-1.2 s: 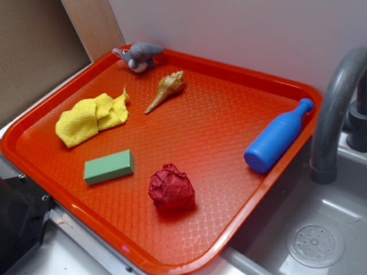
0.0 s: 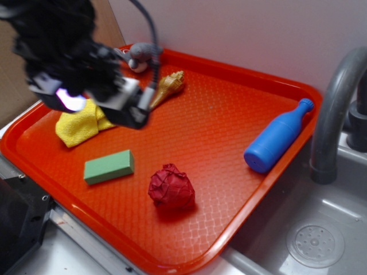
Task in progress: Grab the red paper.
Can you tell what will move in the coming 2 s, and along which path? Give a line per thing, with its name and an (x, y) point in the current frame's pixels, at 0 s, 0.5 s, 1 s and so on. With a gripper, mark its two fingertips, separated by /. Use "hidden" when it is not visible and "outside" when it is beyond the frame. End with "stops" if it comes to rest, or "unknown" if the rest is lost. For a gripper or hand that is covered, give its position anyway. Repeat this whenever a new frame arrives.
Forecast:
crumpled red paper: (171, 188) (170, 188) (161, 190) (132, 156) (110, 119)
black robot gripper: (58, 107)/(123, 123) (108, 146)/(169, 170) (131, 180)/(183, 208) (119, 152)/(165, 178) (101, 113)/(142, 137)

